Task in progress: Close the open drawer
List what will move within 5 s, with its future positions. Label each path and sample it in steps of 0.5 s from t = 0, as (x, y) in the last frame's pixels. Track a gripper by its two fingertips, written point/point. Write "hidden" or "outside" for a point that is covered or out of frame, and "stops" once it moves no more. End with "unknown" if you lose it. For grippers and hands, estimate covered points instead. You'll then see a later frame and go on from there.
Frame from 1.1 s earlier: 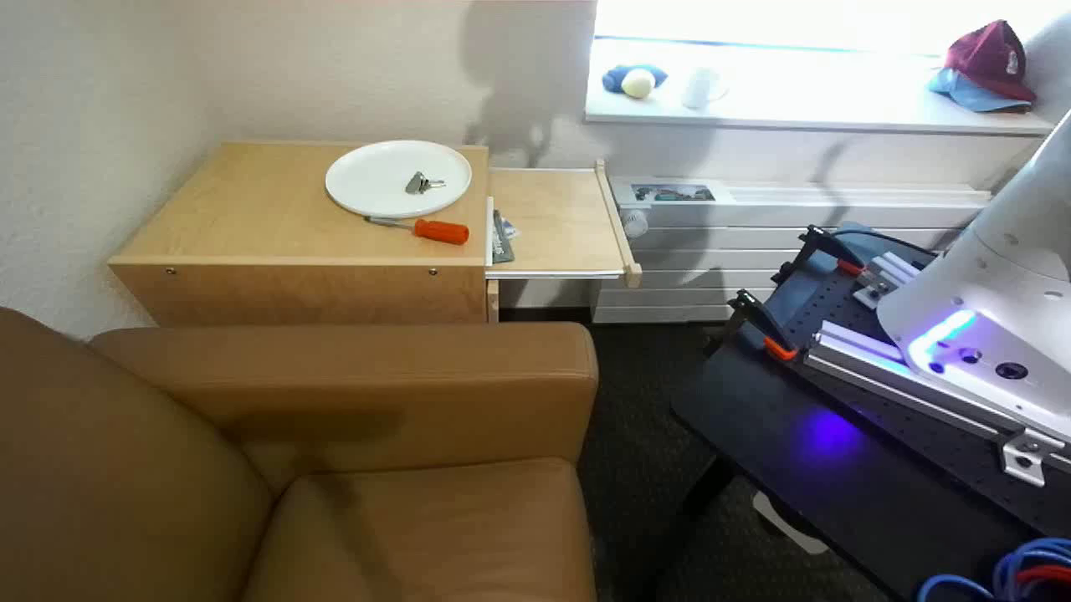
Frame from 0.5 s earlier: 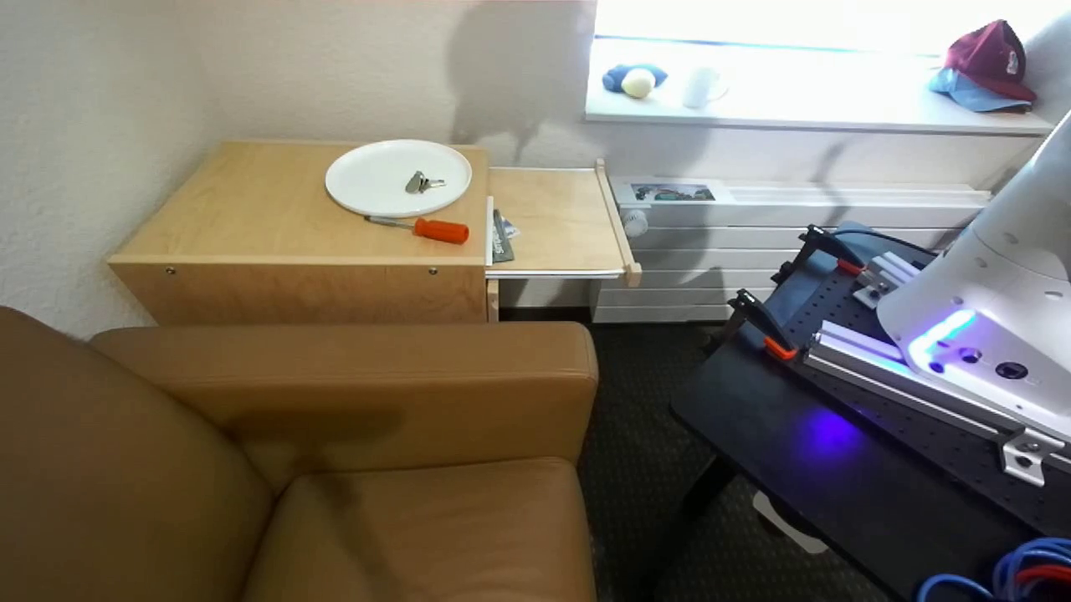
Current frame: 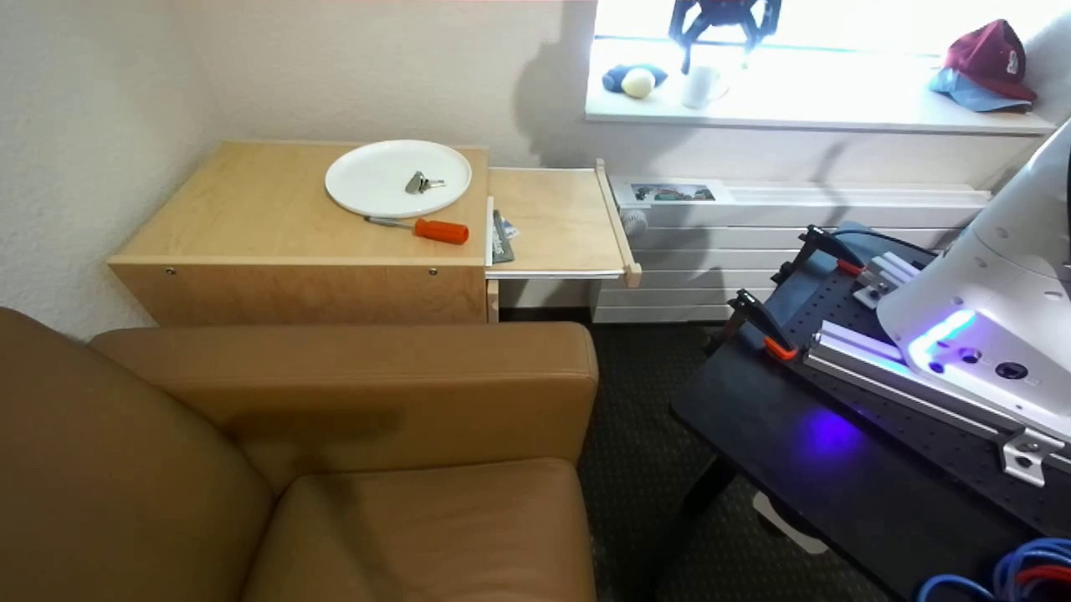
light wooden drawer: (557, 222) (557, 222) (557, 222) (557, 222) (557, 222) (557, 222) (550, 222) (518, 222) (478, 222) (452, 222) (433, 222)
black two-finger gripper: (684, 72)/(748, 54) (698, 105)/(758, 98) (688, 157)/(744, 152) (675, 195)/(728, 191) (663, 221)/(714, 216) (644, 246)/(694, 242) (632, 252)/(680, 251) (595, 250)/(643, 253) (557, 251)/(606, 255) (540, 256)/(589, 259) (527, 259)/(577, 261)

